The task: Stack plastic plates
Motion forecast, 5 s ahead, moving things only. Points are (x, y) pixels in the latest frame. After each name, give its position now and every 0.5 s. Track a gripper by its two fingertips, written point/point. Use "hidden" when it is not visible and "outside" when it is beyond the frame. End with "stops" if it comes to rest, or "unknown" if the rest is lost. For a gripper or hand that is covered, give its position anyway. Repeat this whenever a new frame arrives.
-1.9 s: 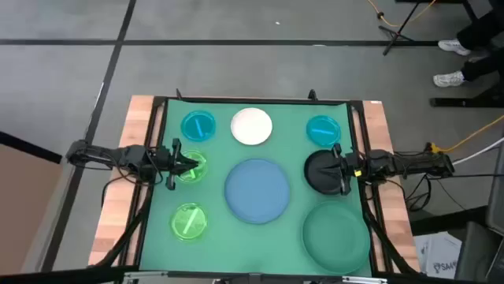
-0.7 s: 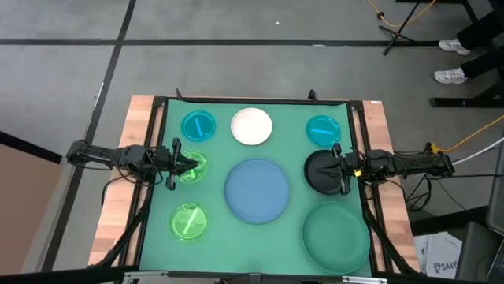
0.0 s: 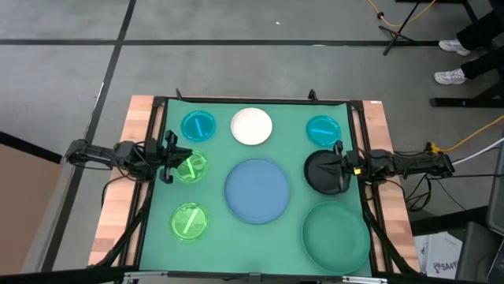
large green plate: (336, 237) (336, 237) (336, 237) (336, 237) (336, 237) (336, 237) (336, 237) (336, 237) (334, 239) (324, 246) (317, 250)
robot's left gripper: (192, 151)/(192, 153) (204, 155)/(203, 157) (225, 163)/(225, 165) (248, 166)/(248, 168) (280, 180)/(280, 186) (306, 201)/(308, 209) (310, 206)/(313, 214) (310, 207)/(312, 214) (307, 210)/(310, 217) stops

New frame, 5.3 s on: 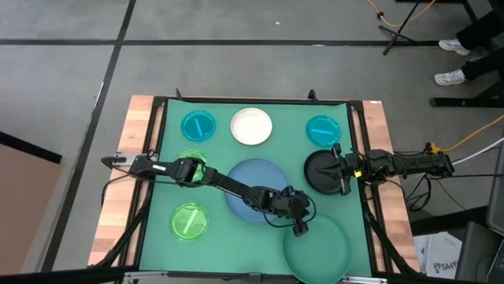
large green plate: (317, 249) (314, 244) (293, 233) (273, 212) (258, 192) (255, 188) stops
robot's left gripper: (309, 212)/(309, 212) (307, 206)/(307, 206) (288, 196)/(288, 197) (265, 177)/(265, 178) (250, 160)/(250, 160) (245, 158)/(245, 158) (245, 157)/(247, 161) (247, 155)/(249, 162) (246, 164)/(247, 171) (246, 169)/(246, 176) (245, 169)/(246, 176)
robot's right gripper: (317, 170)/(317, 170) (317, 170)/(317, 170) (317, 173)/(317, 173) (317, 172)/(317, 171) (316, 169)/(316, 169) (316, 169)/(316, 169) (315, 164)/(315, 163) (310, 174)/(310, 166) (307, 186)/(307, 178) (315, 195)/(317, 188) (316, 192)/(318, 185)

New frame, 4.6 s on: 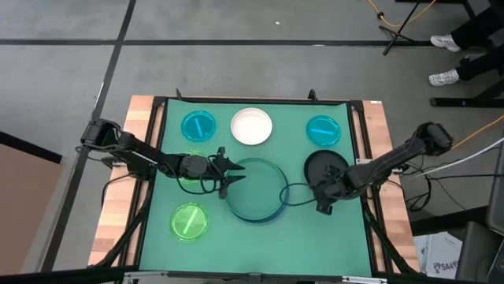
black plate: (327, 172) (327, 172) (317, 165) (296, 165) (265, 178) (255, 186) stops
robot's left gripper: (245, 169)/(246, 176) (245, 169)/(246, 176) (245, 171)/(246, 178) (244, 175)/(244, 182) (238, 173)/(238, 181) (237, 170)/(238, 177) (237, 170)/(238, 177) (237, 169)/(238, 177) (238, 169)/(238, 177) (238, 152)/(240, 159) (236, 142)/(237, 149)
robot's right gripper: (316, 195)/(318, 188) (316, 192)/(318, 185) (318, 184)/(318, 183) (298, 181)/(298, 181) (272, 201)/(272, 201) (266, 204)/(266, 204) (267, 207)/(265, 199) (275, 202)/(272, 193) (278, 193)/(276, 184) (276, 160)/(276, 152) (277, 132)/(281, 126)

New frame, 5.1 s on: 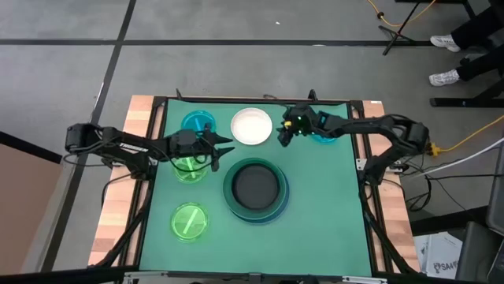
white plate: (251, 126) (251, 126) (251, 126) (253, 131) (255, 134) (258, 138) (260, 141) (258, 161) (258, 185) stops
robot's right gripper: (277, 128)/(281, 123) (269, 124)/(274, 121) (265, 123)/(271, 119) (267, 124)/(270, 122) (268, 122)/(268, 122) (273, 113)/(273, 113) (274, 112)/(274, 112) (262, 140)/(262, 140) (259, 162)/(259, 162) (256, 163)/(256, 163) (262, 167)/(262, 160)

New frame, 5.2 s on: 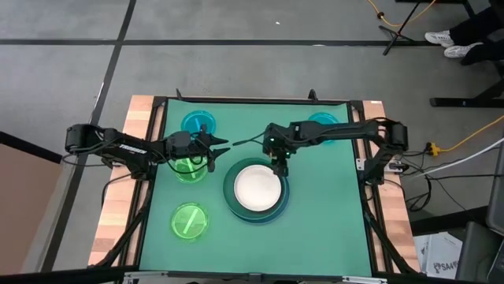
small translucent blue plate: (323, 128) (323, 128) (323, 128) (324, 127) (325, 124) (320, 122) (304, 127) (284, 143) (263, 172) (259, 181) (258, 184)
robot's right gripper: (270, 165)/(271, 157) (291, 152)/(293, 146) (306, 138)/(311, 132) (309, 133)/(315, 127) (311, 132)/(313, 131) (311, 132)/(311, 132) (301, 137)/(301, 137) (283, 153)/(283, 153) (268, 184)/(268, 184) (269, 196)/(269, 196) (267, 200)/(266, 194)

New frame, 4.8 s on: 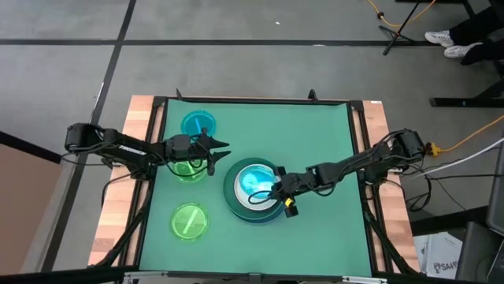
small translucent blue plate: (198, 126) (198, 126) (198, 126) (198, 126) (198, 125) (199, 123) (206, 127) (231, 149) (254, 183) (256, 185) (257, 185)
robot's left gripper: (230, 145)/(231, 152) (230, 146)/(231, 153) (219, 141)/(221, 147) (210, 134)/(213, 139) (207, 131)/(210, 136) (207, 131)/(207, 131) (215, 138)/(215, 139) (232, 164)/(232, 164) (245, 194)/(245, 194) (255, 202)/(255, 202) (255, 202)/(255, 204)
robot's right gripper: (268, 198)/(267, 196) (268, 196)/(266, 188) (265, 184)/(265, 177) (266, 180)/(266, 173) (266, 180)/(266, 172) (266, 180)/(266, 172) (266, 180)/(266, 173) (268, 191)/(269, 184) (275, 206)/(276, 198) (281, 214)/(282, 206) (280, 213)/(282, 205)

